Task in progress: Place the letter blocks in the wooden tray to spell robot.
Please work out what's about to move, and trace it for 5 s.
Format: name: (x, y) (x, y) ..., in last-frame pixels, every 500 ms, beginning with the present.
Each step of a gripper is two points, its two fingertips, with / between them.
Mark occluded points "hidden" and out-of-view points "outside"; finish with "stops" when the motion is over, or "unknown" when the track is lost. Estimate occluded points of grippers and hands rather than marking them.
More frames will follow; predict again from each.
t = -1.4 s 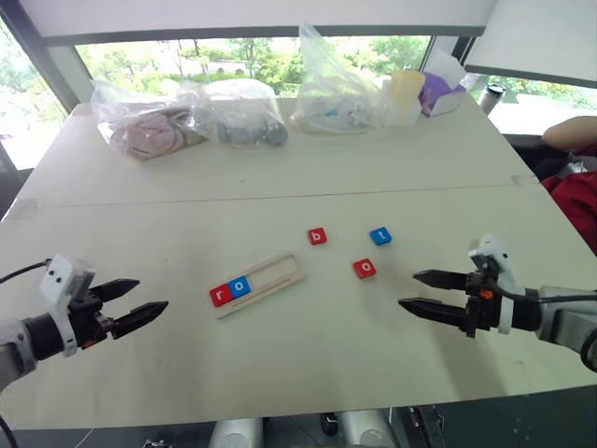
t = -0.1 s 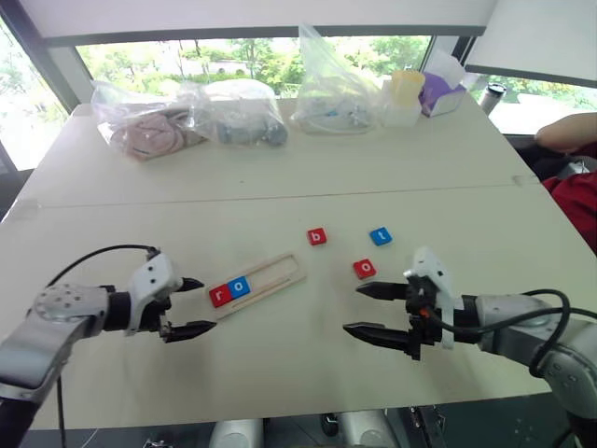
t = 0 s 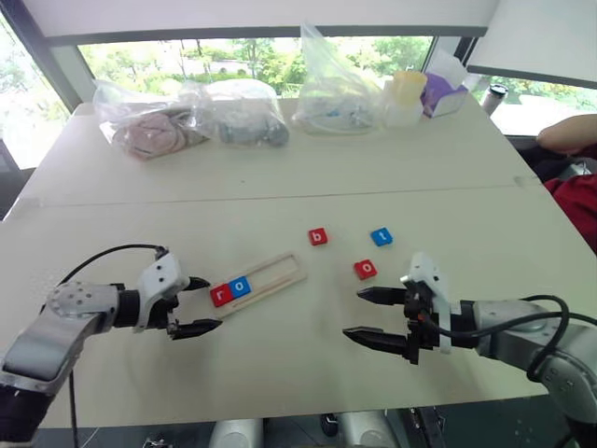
wooden tray: (257, 285) (265, 288) (273, 292) (279, 291) (277, 291) (274, 292) (271, 291) (270, 293) stops
red letter r block: (222, 295) (229, 292) (237, 289) (243, 285) (241, 285) (239, 286) (236, 285) (234, 287) stops
blue letter o block: (240, 287) (248, 287) (256, 288) (262, 286) (260, 286) (258, 287) (255, 286) (253, 287) stops
red letter b block: (318, 236) (320, 237) (321, 237) (322, 237) (320, 237) (318, 237) (315, 236) (386, 245) (396, 273) (394, 282) (391, 279)
left gripper: (211, 284)/(223, 322) (224, 279)/(229, 317) (237, 274)/(235, 311) (238, 265)/(235, 306) (216, 260)/(219, 300) (194, 256)/(204, 295) (207, 245)/(221, 283) (232, 241)/(240, 280) (245, 238)/(254, 277) (240, 244)/(247, 284) (238, 246)/(247, 288)
right gripper: (356, 294)/(341, 331) (361, 292)/(345, 328) (365, 289)/(348, 325) (358, 278)/(338, 310) (339, 252)/(317, 278) (320, 227)/(295, 245) (311, 227)/(302, 240) (393, 235)/(377, 247) (395, 254)/(374, 272) (404, 243)/(380, 270) (400, 253)/(389, 288)

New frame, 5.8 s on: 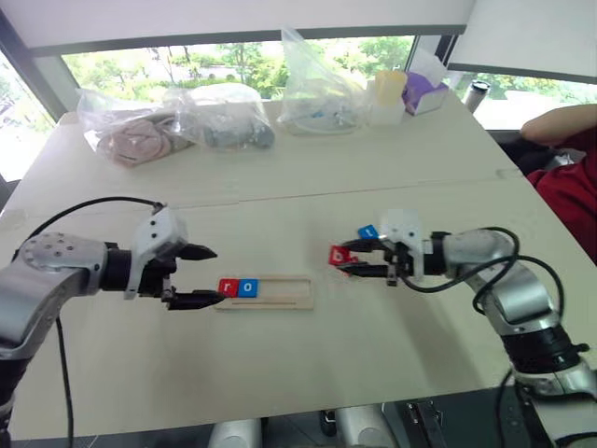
red letter b block: (340, 256) (298, 263) (277, 277) (268, 285) stops
red letter o block: (353, 266) hidden hidden hidden hidden hidden (353, 266) (350, 266) (349, 266) (338, 268) (306, 275)
left gripper: (218, 255)/(226, 297) (209, 264)/(219, 305) (206, 266)/(217, 306) (205, 265)/(218, 305) (208, 262)/(221, 302) (211, 260)/(223, 300) (227, 251)/(237, 293) (250, 252)/(258, 295) (263, 261)/(271, 308) (251, 266)/(260, 315) (226, 267)/(237, 311)
right gripper: (340, 245)/(336, 267) (298, 251)/(295, 274) (277, 266)/(274, 289) (264, 269)/(264, 305) (266, 271)/(265, 314) (269, 274)/(265, 317) (321, 249)/(302, 281) (356, 231)/(343, 265) (352, 240)/(359, 279) (333, 259)/(341, 288) (304, 265)/(305, 287)

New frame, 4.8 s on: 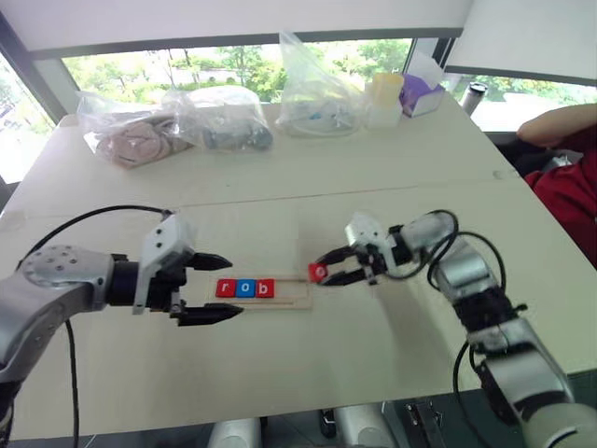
red letter o block: (318, 272) (288, 280) (282, 283) (279, 284) (280, 282) (281, 278) (281, 280) (281, 286) stops
left gripper: (233, 264)/(243, 309) (215, 273)/(228, 315) (217, 270)/(230, 312) (220, 267)/(233, 309) (220, 263)/(234, 304) (221, 263)/(235, 303) (221, 263)/(235, 303) (220, 263)/(235, 303) (228, 252)/(244, 291) (247, 222)/(265, 261) (254, 221)/(271, 260)
right gripper: (316, 261)/(318, 284) (285, 271)/(285, 292) (281, 273)/(281, 295) (278, 270)/(277, 300) (277, 267)/(275, 300) (276, 270)/(273, 290) (276, 268)/(273, 293) (278, 268)/(273, 305) (299, 257)/(292, 289) (350, 229)/(338, 243) (364, 233)/(351, 244)

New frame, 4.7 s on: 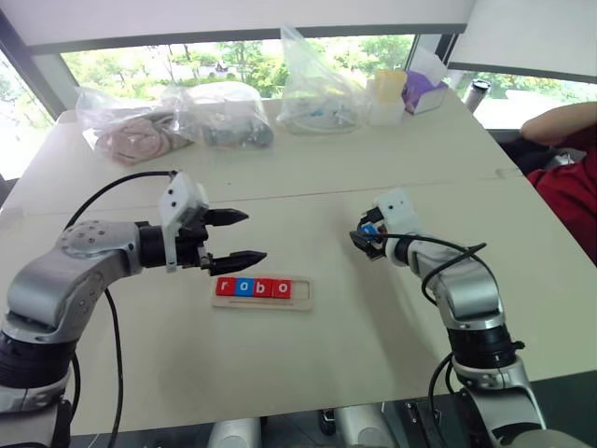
wooden tray: (262, 292) (262, 293) (262, 293) (263, 294) (264, 294) (264, 293) (266, 292) (268, 292) (270, 292) stops
red letter r block: (225, 286) (225, 286) (226, 286) (226, 288) (227, 288) (227, 287) (229, 286) (231, 285) (235, 280) (240, 271) (242, 268)
blue letter o block: (244, 287) (244, 287) (244, 287) (245, 288) (246, 289) (246, 288) (248, 287) (250, 286) (252, 283) (256, 278) (256, 276)
blue letter t block: (368, 231) (368, 251) (368, 270) (371, 276) (372, 277) (360, 273) (324, 284) (308, 289) (307, 289) (308, 292) (308, 294)
left gripper: (249, 217)/(268, 254) (257, 225)/(273, 264) (265, 233)/(278, 273) (259, 253)/(265, 298) (256, 274)/(260, 325) (251, 276)/(257, 326) (243, 280)/(251, 329) (242, 280)/(252, 328) (242, 277)/(253, 324) stops
right gripper: (362, 222)/(350, 232) (366, 240)/(351, 251) (370, 258)/(353, 270) (371, 252)/(356, 276) (372, 257)/(367, 293) (359, 262)/(358, 287) (324, 273)/(323, 294) (307, 278)/(307, 300) (304, 265)/(301, 294) (300, 248)/(295, 288) (306, 244)/(298, 286)

